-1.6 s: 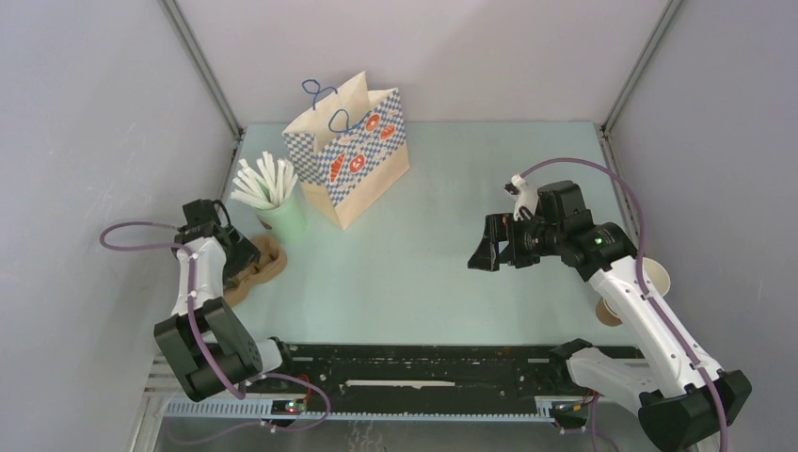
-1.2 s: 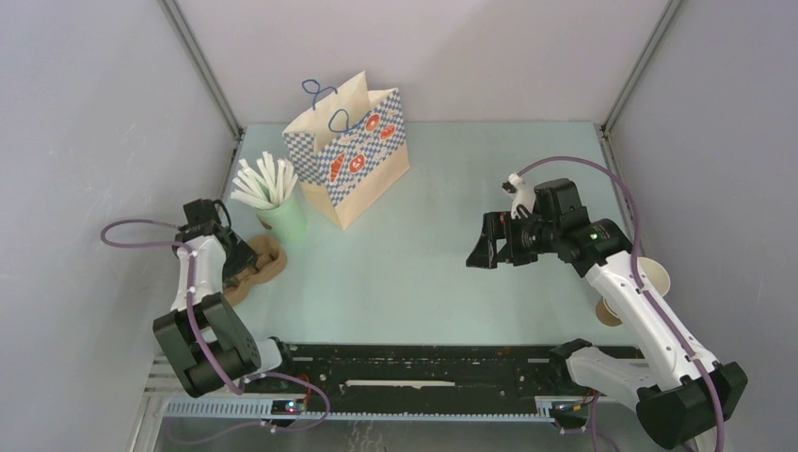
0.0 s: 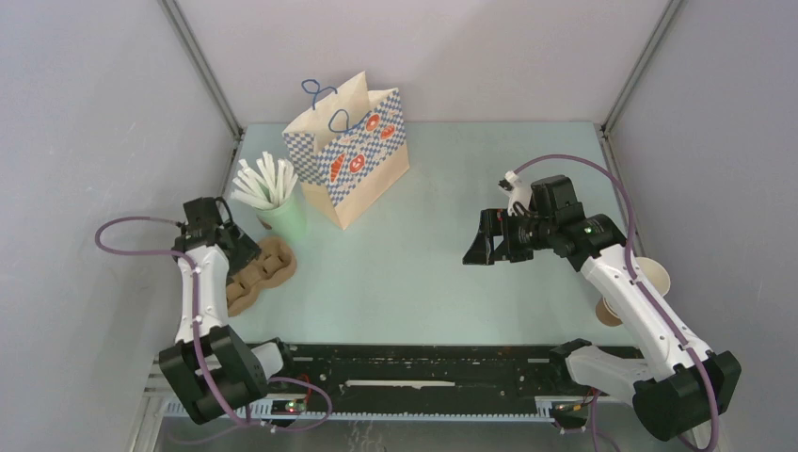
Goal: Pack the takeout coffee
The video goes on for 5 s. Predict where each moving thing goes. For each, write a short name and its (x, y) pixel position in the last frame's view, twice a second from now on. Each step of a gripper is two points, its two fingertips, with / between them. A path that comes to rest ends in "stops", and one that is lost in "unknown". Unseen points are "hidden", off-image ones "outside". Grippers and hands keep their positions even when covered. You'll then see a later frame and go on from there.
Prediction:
brown pulp cup carrier: (259, 275) (259, 275) (259, 275) (259, 275) (259, 275) (257, 276) (260, 276) (278, 263) (345, 213) (367, 201) (366, 213)
robot's left gripper: (233, 279)/(254, 259) (269, 263)/(288, 254) (285, 257)/(298, 254) (287, 256)/(293, 254) (286, 255)/(290, 254) (279, 251)/(280, 250) (249, 238)/(250, 238) (241, 217)/(241, 217) (317, 188)/(317, 188) (336, 197)/(336, 197) (337, 210)/(337, 210)
robot's right gripper: (465, 260)/(491, 257) (463, 261)/(489, 258) (463, 260)/(489, 258) (464, 260)/(490, 258) (464, 260)/(490, 257) (464, 260)/(490, 258) (463, 260)/(488, 258) (461, 262)/(486, 259) (418, 259)/(443, 245) (393, 253)/(413, 239) (397, 252)/(409, 242)

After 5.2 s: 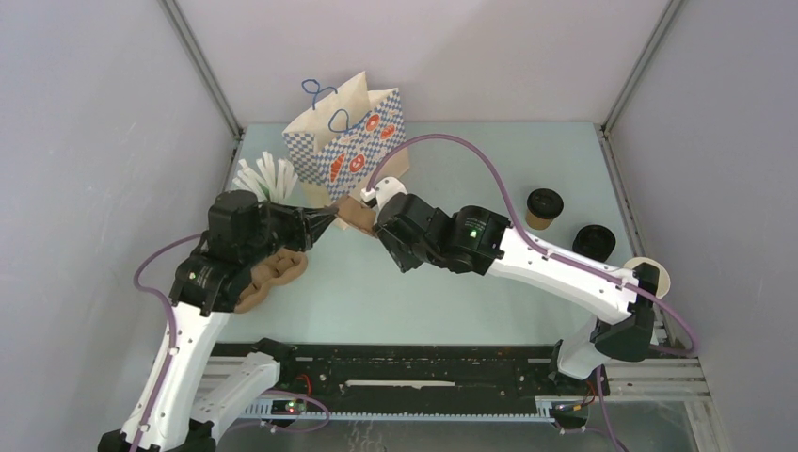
blue checkered paper bag: (348, 151) (348, 151) (348, 151) (348, 151) (348, 151) (350, 151) (365, 165) (419, 214) (440, 240) (388, 224) (370, 241)
brown pulp cup carrier: (365, 218) (365, 221) (374, 225) (427, 219) (491, 206) (495, 209) (495, 206) (501, 210) (501, 213) (483, 206) (481, 206)
robot's left gripper: (336, 211)/(336, 211) (337, 213)/(337, 213) (337, 215)/(337, 215) (305, 178)/(331, 157) (318, 138)/(352, 136) (334, 115)/(344, 115) (361, 123)/(361, 123) (424, 163)/(424, 163) (431, 173)/(431, 173) (403, 166)/(403, 166) (414, 198)/(454, 203)
robot's right gripper: (395, 254)/(406, 244) (393, 254)/(398, 250) (396, 255)/(396, 255) (460, 246)/(460, 246) (498, 248)/(498, 248) (506, 245)/(506, 245) (504, 243)/(504, 243) (506, 239)/(506, 239) (510, 249)/(510, 249) (484, 235)/(484, 235) (491, 237)/(491, 237)

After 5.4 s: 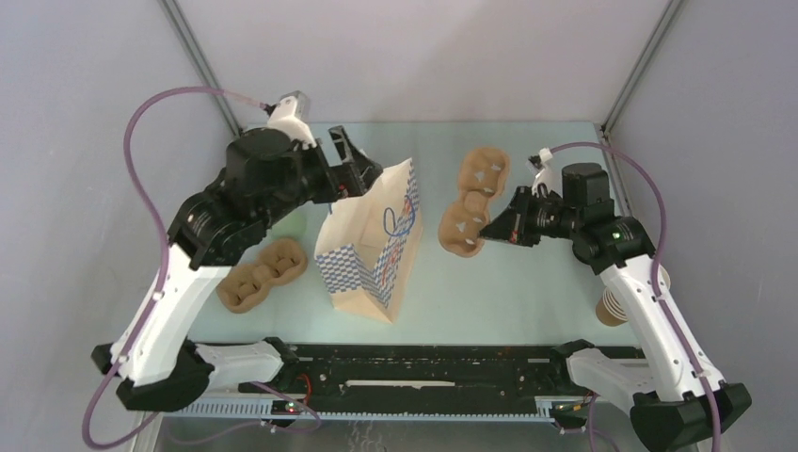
blue checkered paper bag: (370, 241) (370, 241) (370, 241) (370, 241) (370, 241) (370, 241) (370, 241) (370, 241) (370, 241) (370, 241) (391, 241)
brown pulp cup carrier: (474, 201) (425, 178) (376, 155) (366, 171) (357, 183) (355, 192) (363, 195) (382, 193) (428, 191) (449, 215) (452, 206)
robot's left gripper: (343, 174)/(381, 168) (364, 197)/(384, 196) (345, 213)/(348, 213) (323, 226)/(323, 226) (317, 233)/(317, 233) (318, 237)/(318, 237) (324, 238)/(324, 238) (297, 235)/(326, 232) (291, 196)/(329, 182) (329, 187)/(340, 185) (368, 183)/(368, 183)
robot's right gripper: (481, 233)/(481, 233) (434, 191)/(434, 191) (386, 203)/(386, 203) (390, 207)/(406, 203) (395, 174)/(413, 160) (396, 147)/(404, 137) (389, 147)/(390, 144) (403, 144)/(403, 144) (484, 149)/(484, 149) (492, 175)/(492, 175) (494, 167)/(494, 167)

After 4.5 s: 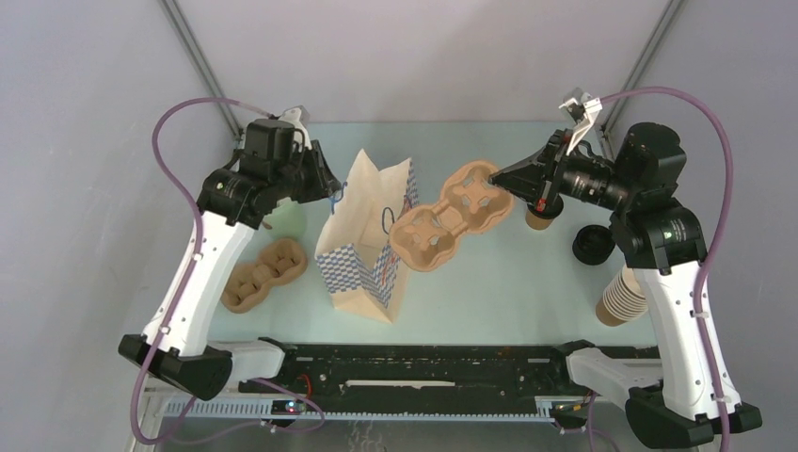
blue checkered paper bag: (370, 241) (393, 241) (397, 239) (407, 242) (413, 248) (400, 253) (386, 253) (383, 253) (378, 256) stops
brown pulp cup carrier: (450, 216) (453, 205) (454, 222) (445, 231) (443, 218) (421, 237) (400, 249) (395, 250) (391, 254) (386, 257) (384, 257)
robot's left gripper: (331, 187)/(339, 185) (371, 182)/(371, 182) (395, 181)/(395, 181) (404, 176)/(404, 176) (408, 186)/(408, 186) (399, 190)/(399, 190) (379, 202)/(379, 202) (376, 201)/(376, 201) (367, 202)/(367, 202) (359, 206)/(359, 206) (354, 207)/(354, 207)
robot's right gripper: (492, 175)/(492, 175) (495, 166)/(495, 166) (484, 196)/(484, 196) (471, 204)/(471, 204) (473, 189)/(473, 189) (433, 212)/(433, 212) (417, 219)/(417, 219) (410, 224)/(410, 224) (396, 230)/(396, 230) (386, 243)/(386, 243) (386, 243)/(388, 240)

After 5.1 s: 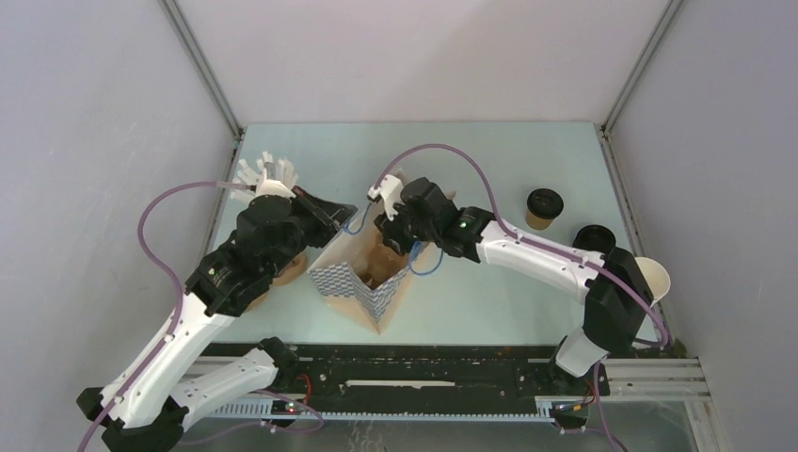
robot's left gripper: (353, 208)/(353, 208) (347, 212)/(347, 212) (324, 222)/(347, 213) (302, 221)/(335, 213) (300, 219)/(338, 218) (299, 222)/(338, 223) (303, 217)/(342, 220) (303, 209)/(342, 213) stops
robot's right gripper: (383, 243)/(393, 231) (392, 183)/(426, 155) (518, 186)/(559, 186) (534, 199)/(569, 205) stops

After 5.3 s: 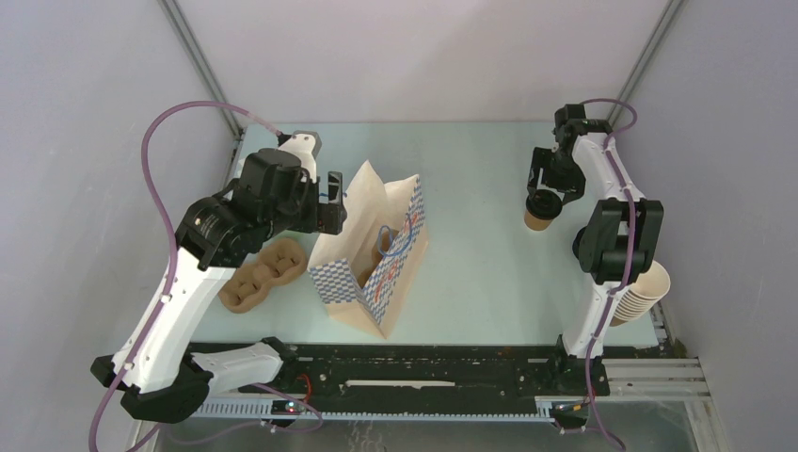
blue checkered paper bag: (369, 250) (369, 250) (369, 250) (369, 250) (370, 252) (392, 252) (412, 261) (423, 263) stops
brown pulp cup carrier: (378, 256) (378, 256) (378, 256) (378, 256) (378, 256) (394, 264) (418, 271) (429, 273) stops
brown coffee cup with black lid: (542, 209) (542, 209) (528, 204) (482, 215) (484, 210) (486, 195) (450, 186) (437, 188) (441, 198) (463, 193) (445, 204)
robot's left gripper: (304, 207)/(344, 213) (304, 207)/(344, 213) (297, 179)/(341, 179) (339, 178)/(364, 182) (352, 187)/(352, 187) (349, 194)/(349, 194) (352, 231)/(352, 231) (347, 232)/(353, 216) (338, 177)/(372, 169) (400, 177)/(420, 187) (400, 190)/(400, 190)
robot's right gripper: (534, 197)/(564, 203) (535, 199)/(561, 204) (519, 194)/(545, 199) (478, 208)/(504, 209) (482, 206)/(508, 206) (486, 193)/(513, 193) (470, 170)/(496, 162) (416, 208)/(443, 194) (430, 209)/(458, 195) (476, 190)/(506, 178) (447, 207)/(474, 192)

